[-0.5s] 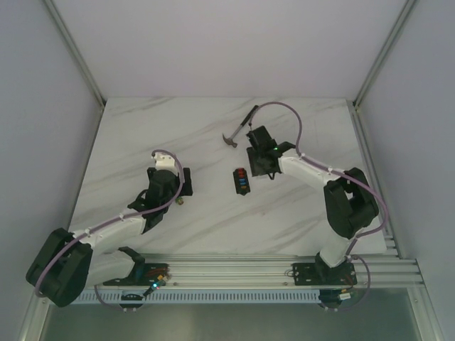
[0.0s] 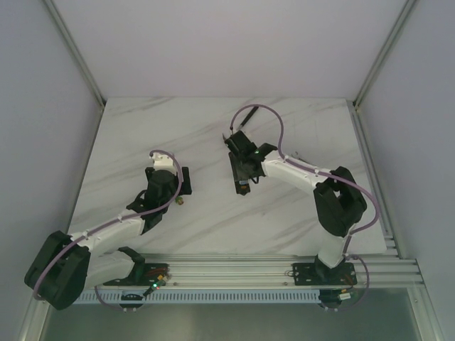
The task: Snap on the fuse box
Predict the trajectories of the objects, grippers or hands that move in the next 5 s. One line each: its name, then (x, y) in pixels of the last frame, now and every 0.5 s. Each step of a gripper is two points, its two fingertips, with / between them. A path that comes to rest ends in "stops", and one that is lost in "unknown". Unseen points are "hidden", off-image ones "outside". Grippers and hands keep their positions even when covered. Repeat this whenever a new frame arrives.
robot's left gripper: (165, 178)/(188, 178) (165, 178)/(188, 178) (165, 178)/(188, 178) (166, 179)/(189, 179) (166, 179)/(189, 179) (167, 179)/(189, 179) (188, 176)/(207, 175) (221, 172)/(232, 170) (229, 178)/(237, 176) (233, 180)/(239, 178) (234, 181)/(239, 179)
robot's right gripper: (239, 177)/(249, 175) (238, 183)/(249, 181) (237, 185)/(249, 182) (234, 180)/(247, 177) (234, 178)/(243, 175) (231, 181)/(240, 177) (235, 168)/(249, 165) (241, 171)/(251, 172) (238, 176)/(246, 178) stops

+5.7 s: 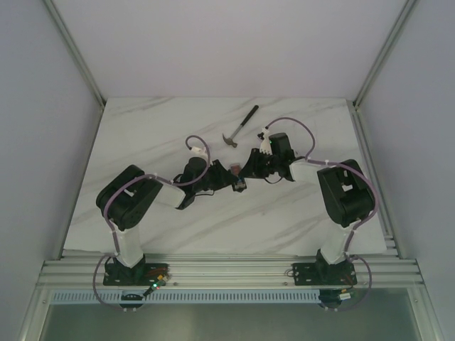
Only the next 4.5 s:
robot's left gripper: (233, 181)/(238, 179) (244, 192)/(253, 192) (222, 169)/(234, 169) (227, 171)/(233, 171) (227, 174)/(230, 173) (225, 196)/(229, 195) (201, 180)/(218, 178) (134, 170)/(155, 161) (118, 175)/(141, 169) (130, 169)/(153, 166)
robot's right gripper: (239, 176)/(243, 176) (242, 175)/(250, 176) (249, 180)/(258, 180) (246, 183)/(254, 184) (244, 184)/(251, 185) (246, 180)/(254, 180) (259, 173)/(276, 172) (304, 166)/(327, 170) (315, 167)/(338, 173) (310, 164)/(333, 169)

